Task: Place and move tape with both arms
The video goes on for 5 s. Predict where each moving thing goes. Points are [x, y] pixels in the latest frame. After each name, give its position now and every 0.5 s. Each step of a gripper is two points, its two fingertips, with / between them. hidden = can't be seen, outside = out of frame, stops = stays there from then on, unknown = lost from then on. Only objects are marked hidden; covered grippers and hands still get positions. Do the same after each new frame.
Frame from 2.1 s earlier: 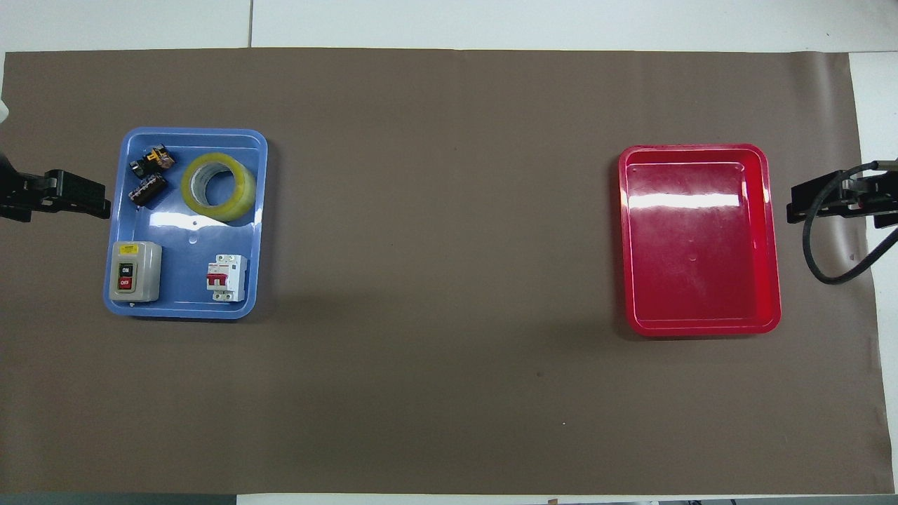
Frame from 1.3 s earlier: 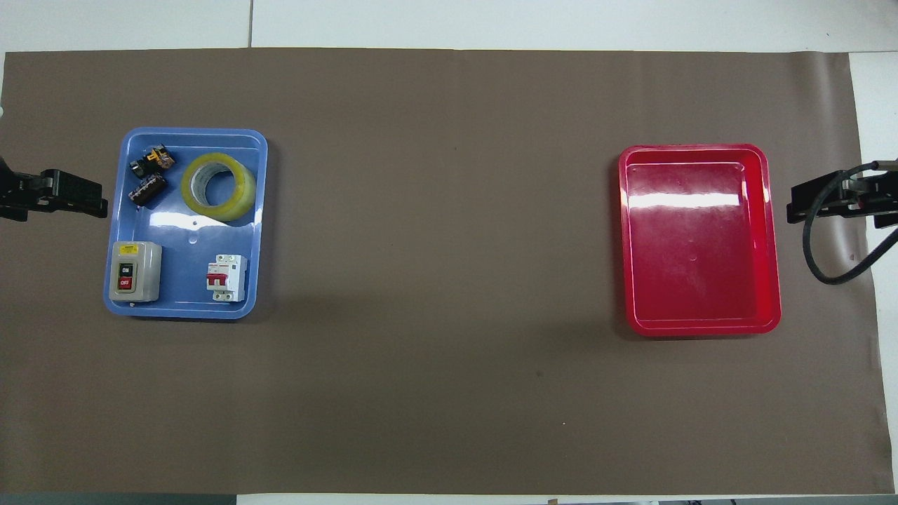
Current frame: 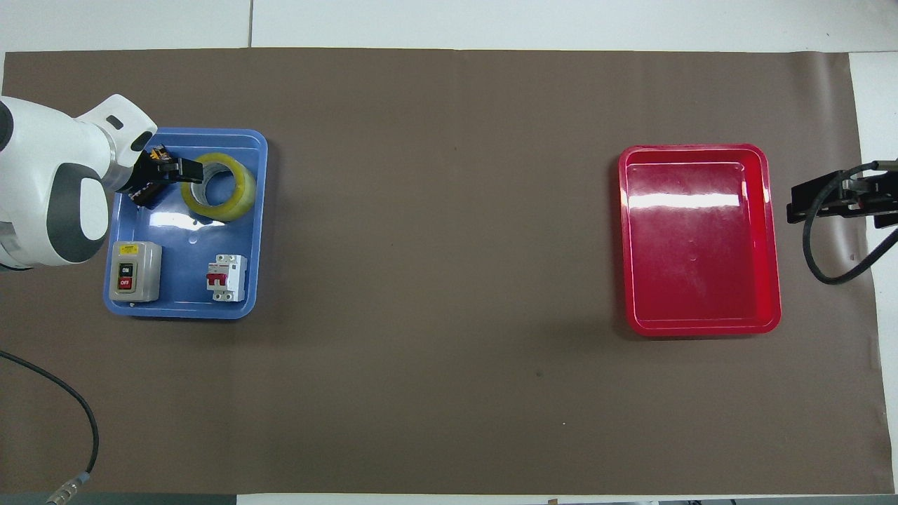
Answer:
yellow tape roll: [219, 187] [219, 187] [215, 193] [259, 201] [373, 227] [437, 254] [448, 265] stops
robot's left gripper: [195, 175]/[144, 179] [203, 188]/[173, 192] [187, 196]/[176, 198] [227, 201]/[215, 203] [366, 232]/[355, 236] [416, 258]/[405, 261] [428, 269]/[417, 272] [442, 263]/[402, 274] [367, 232]/[312, 244] [245, 210]/[184, 219] [145, 196]/[78, 209]
robot's right gripper: [876, 219]/[793, 214] [876, 219]/[793, 214] [876, 219]/[793, 214] [878, 219]/[795, 214] [878, 219]/[795, 214] [878, 219]/[795, 214] [878, 219]/[795, 214] [878, 219]/[795, 214] [839, 225]/[761, 222] [640, 226]/[572, 231] [520, 246]/[464, 257]

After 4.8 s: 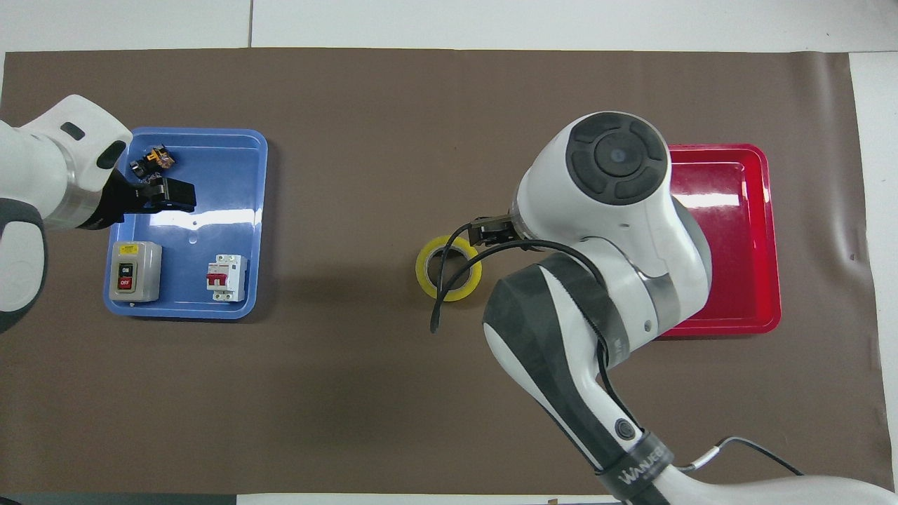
yellow tape roll: [449, 268] [449, 268] [449, 268] [449, 269] [446, 285] [463, 265] [576, 211] [653, 217] [693, 226] [688, 236] [689, 239]
robot's left gripper: [188, 202]/[123, 213] [99, 195]/[28, 209] [91, 206]/[19, 219] [116, 214]/[44, 222] [111, 215]/[37, 222] stops
robot's right gripper: [554, 230]/[493, 237] [503, 266]/[451, 280] [496, 266]/[449, 280] [494, 268]/[453, 281] [478, 274]/[467, 278] [494, 256]/[483, 259] [608, 206]/[596, 208] [724, 200]/[712, 204] [718, 213]/[708, 218] [717, 225]/[707, 230] [714, 229]/[704, 233]

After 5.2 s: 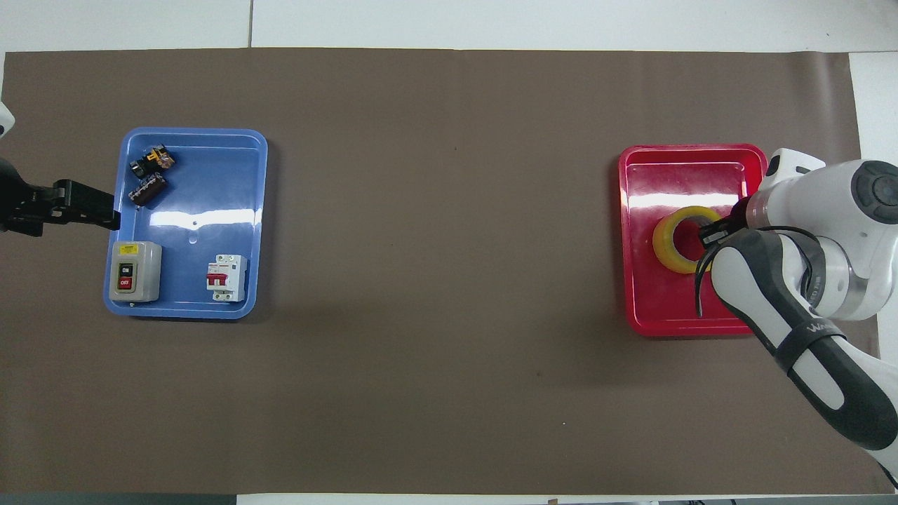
robot's right gripper: [715, 227]/[705, 232] [725, 227]/[715, 232] [749, 213]/[707, 231] [768, 185]/[709, 196] [823, 208]/[753, 202] outside/[817, 221] outside/[827, 239] outside/[816, 236] [888, 234]/[801, 234] stops

